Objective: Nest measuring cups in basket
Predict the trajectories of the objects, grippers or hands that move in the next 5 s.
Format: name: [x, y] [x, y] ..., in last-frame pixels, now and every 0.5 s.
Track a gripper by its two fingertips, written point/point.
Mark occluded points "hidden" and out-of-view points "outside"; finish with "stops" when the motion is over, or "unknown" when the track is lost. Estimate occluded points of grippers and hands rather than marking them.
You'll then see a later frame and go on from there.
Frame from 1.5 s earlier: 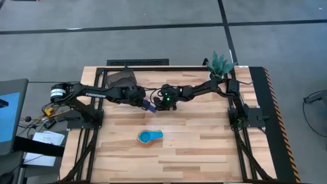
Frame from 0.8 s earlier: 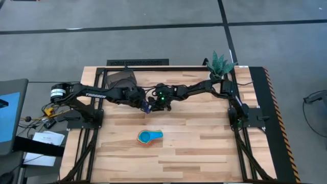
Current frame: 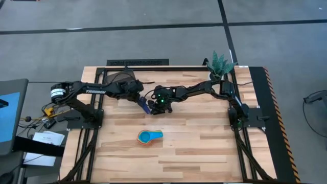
purple measuring cup: [144, 105] [146, 106] [147, 106] [146, 105] [149, 100] [150, 100] [151, 110] [152, 120] [151, 126] [150, 131] [149, 134]
robot's left gripper: [139, 97]/[139, 97] [141, 101]/[141, 101] [140, 104]/[140, 104] [140, 104]/[140, 104] [140, 102]/[140, 102] [132, 86]/[132, 86] [133, 92]/[133, 92] [133, 101]/[133, 101] [133, 104]/[133, 104] [134, 107]/[134, 107] [134, 107]/[134, 107]
robot's right gripper: [150, 115]/[153, 116] [152, 115]/[155, 116] [152, 114]/[155, 114] [152, 113]/[153, 113] [155, 111]/[155, 111] [161, 102]/[161, 102] [164, 106]/[164, 105] [164, 117]/[164, 117] [161, 123]/[161, 123] [160, 124]/[160, 124] [159, 126]/[159, 125]

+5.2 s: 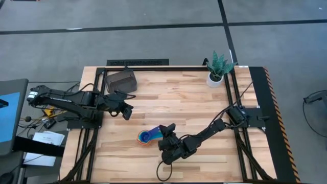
dark grey basket: [121, 83] [121, 83] [121, 83] [121, 83] [121, 83] [121, 83] [121, 83] [121, 84] [123, 84] [129, 85] [130, 85]
robot's left gripper: [134, 107]/[134, 107] [134, 107]/[134, 107] [134, 107]/[134, 107] [134, 107]/[134, 107] [134, 107]/[134, 107] [134, 106]/[134, 107] [131, 98]/[134, 100] [129, 85]/[134, 86] [130, 83]/[135, 83] [140, 85]/[144, 86] [141, 83]/[144, 85]
robot's right gripper: [159, 126]/[160, 125] [159, 130]/[159, 127] [159, 132]/[159, 129] [160, 134]/[160, 130] [155, 144]/[156, 136] [152, 139]/[155, 130] [160, 123]/[163, 115] [170, 112]/[172, 105] [171, 107]/[172, 102] [170, 106]/[172, 101] [170, 100]/[172, 95]

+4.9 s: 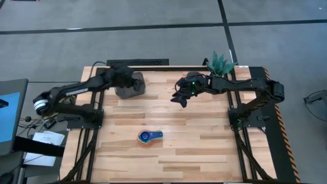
robot's left gripper: [140, 81]/[143, 83] [146, 105]/[148, 109] [141, 121]/[142, 126] [129, 129]/[128, 134] [137, 127]/[134, 133] [136, 128]/[135, 134] [134, 130]/[133, 136] [135, 133]/[134, 139] [140, 134]/[139, 140] [142, 130]/[142, 136] [142, 126]/[143, 132]
robot's right gripper: [170, 101]/[172, 96] [171, 95]/[173, 91] [171, 114]/[174, 112] [171, 129]/[175, 130] [162, 141]/[166, 138] [164, 138]/[165, 131] [163, 138]/[160, 127] [159, 141]/[156, 128] [157, 139]/[155, 127] [157, 135]/[155, 126] [158, 133]/[157, 126]

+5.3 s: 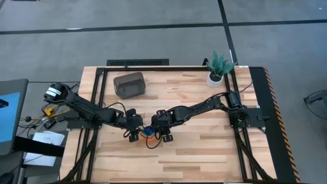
purple measuring cup: [152, 128] [152, 126] [152, 126] [150, 121] [144, 103] [135, 83] [130, 81] [131, 83] [135, 82] [137, 82] [138, 81]
stack of colorful measuring cups: [150, 133] [151, 131] [151, 132] [149, 127] [142, 108] [133, 87] [129, 84] [130, 87] [133, 86] [135, 85] [136, 85]
robot's left gripper: [142, 124]/[143, 130] [142, 124]/[143, 130] [143, 124]/[144, 130] [140, 120]/[142, 126] [127, 100]/[130, 104] [125, 95]/[126, 96] [117, 84]/[117, 84] [116, 81]/[116, 81] stops
robot's right gripper: [158, 132]/[157, 127] [158, 129]/[157, 124] [158, 128]/[157, 125] [157, 123]/[156, 121] [148, 100]/[148, 98] [139, 79]/[139, 78] [137, 76]/[136, 75] [138, 79]/[138, 77] [142, 80]/[142, 79] [147, 77]/[147, 76] [145, 77]/[145, 75]

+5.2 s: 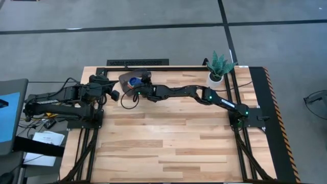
robot's left gripper: [116, 81]/[116, 81] [117, 82]/[117, 82] [117, 82]/[117, 82] [117, 82]/[117, 82] [117, 82]/[117, 82] [116, 82]/[116, 82] [123, 81]/[123, 81] [136, 85]/[136, 85] [140, 93]/[140, 93] [135, 90]/[135, 90] [134, 94]/[134, 94]
robot's right gripper: [144, 79]/[144, 76] [143, 82]/[143, 77] [146, 85]/[146, 79] [144, 89]/[146, 82] [148, 87]/[150, 79] [140, 88]/[143, 79] [137, 80]/[140, 72] [144, 81]/[144, 77] [157, 91]/[157, 90] [191, 95]/[191, 95] [206, 103]/[206, 103]

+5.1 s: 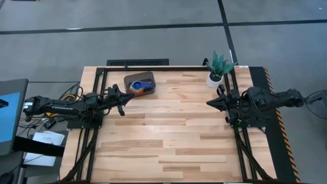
robot's left gripper: [134, 94]/[134, 94] [132, 96]/[132, 96] [125, 96]/[125, 96] [129, 108]/[129, 108] stops
robot's right gripper: [207, 103]/[207, 103] [206, 106]/[206, 105] [206, 104]/[206, 104] [205, 108]/[205, 108] [204, 110]/[204, 110] stops

